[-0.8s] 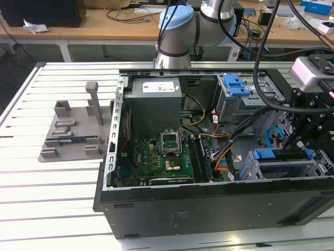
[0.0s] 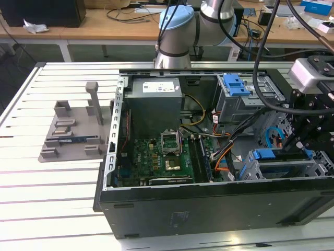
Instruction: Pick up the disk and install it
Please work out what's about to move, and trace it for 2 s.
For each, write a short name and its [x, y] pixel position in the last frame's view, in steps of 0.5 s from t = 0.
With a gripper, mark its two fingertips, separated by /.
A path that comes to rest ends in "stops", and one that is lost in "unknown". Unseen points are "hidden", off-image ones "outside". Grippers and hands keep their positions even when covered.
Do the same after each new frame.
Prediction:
black robot gripper: [282, 149]/[285, 151] [282, 150]/[285, 152] [282, 151]/[285, 153] [283, 149]/[286, 151] [288, 139]/[291, 141]

